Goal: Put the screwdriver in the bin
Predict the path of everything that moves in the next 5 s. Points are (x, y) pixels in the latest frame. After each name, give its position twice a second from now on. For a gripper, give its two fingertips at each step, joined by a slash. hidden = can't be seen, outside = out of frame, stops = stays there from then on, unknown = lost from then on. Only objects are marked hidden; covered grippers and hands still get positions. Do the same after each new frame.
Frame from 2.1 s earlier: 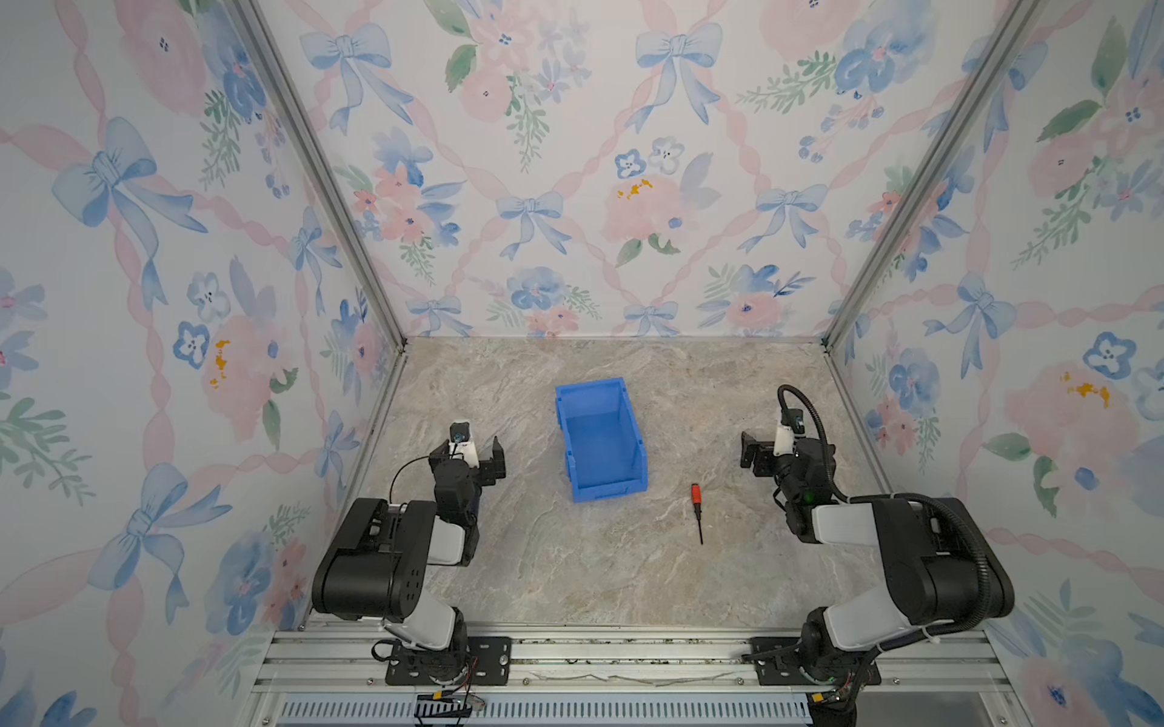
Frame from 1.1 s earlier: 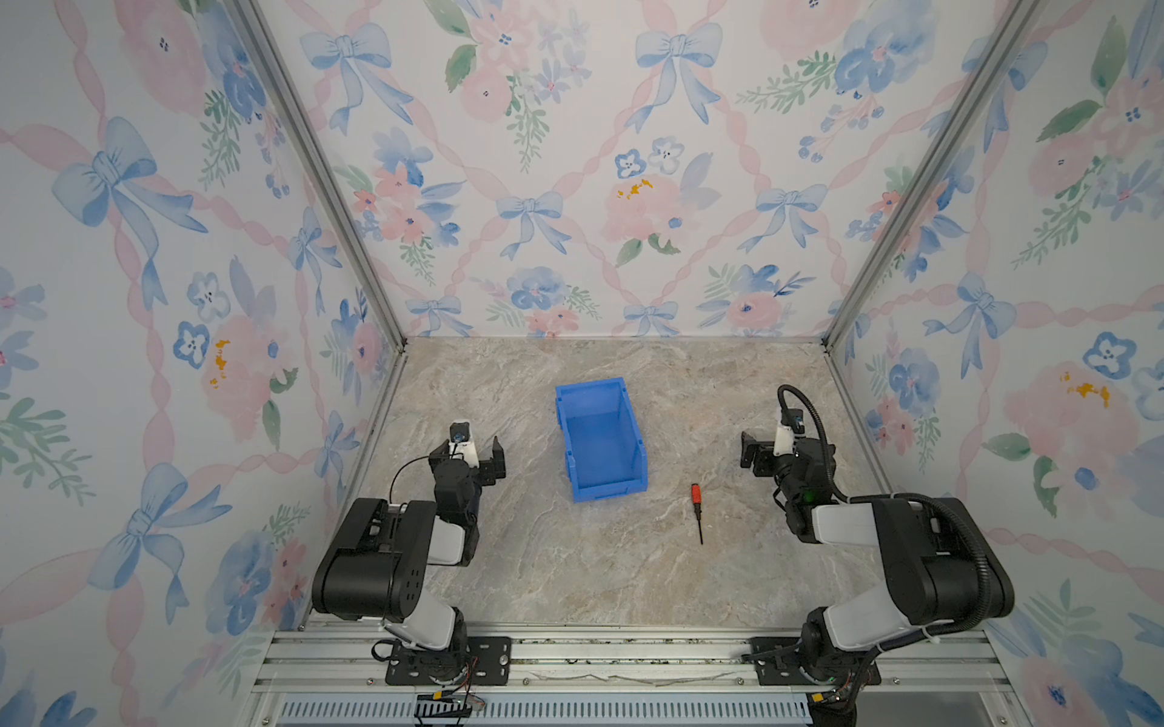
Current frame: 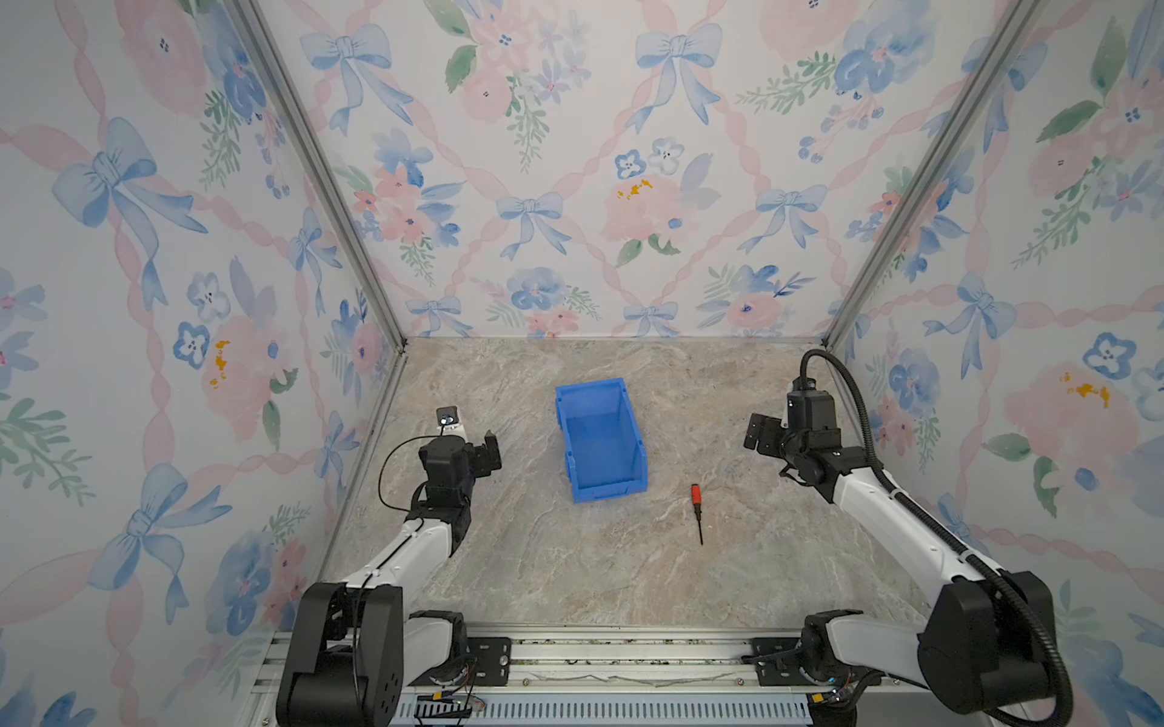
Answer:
red-handled screwdriver: (697, 511) (697, 511) (697, 511) (697, 511) (697, 511) (697, 511) (683, 477) (651, 447) (606, 423) (595, 442) (591, 451)
left gripper: (440, 433)/(489, 431) (480, 437)/(518, 436) (529, 454)/(559, 452) (553, 462)/(576, 464) (553, 465)/(575, 467) (551, 465)/(575, 465) (546, 467)/(569, 465) (538, 465)/(562, 462) (526, 471)/(555, 460) stops
right gripper: (751, 416)/(795, 418) (719, 458)/(747, 449) (688, 495)/(705, 481) (682, 501)/(709, 498) (686, 498)/(705, 496) (689, 498)/(700, 496) (675, 465)/(686, 463) (644, 434)/(655, 433) (598, 413)/(609, 411) (587, 433)/(598, 431) (584, 440)/(595, 438)

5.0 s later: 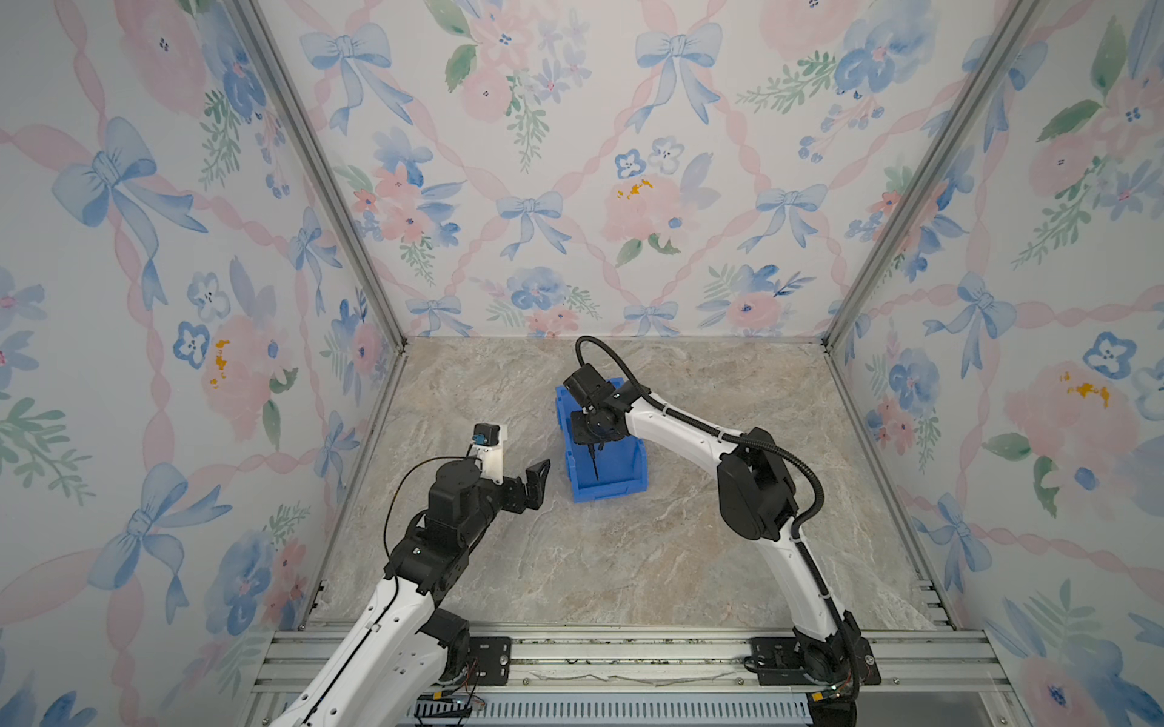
left gripper: (518, 473)/(551, 460) (514, 470)/(548, 459) (509, 468)/(545, 457) (499, 465)/(540, 456) (472, 463)/(521, 458) (443, 469)/(498, 466) (437, 481)/(493, 477) (433, 477)/(488, 471) (436, 458)/(489, 454) (445, 441)/(496, 438) (448, 440)/(497, 438)
right gripper: (584, 440)/(595, 438) (584, 444)/(595, 442) (582, 447)/(597, 444) (586, 445)/(607, 440) (628, 445)/(652, 437) (701, 467)/(738, 460) (762, 484)/(812, 484) (759, 478)/(808, 478) (755, 451)/(801, 451) (750, 436)/(796, 436) (748, 432)/(794, 432)

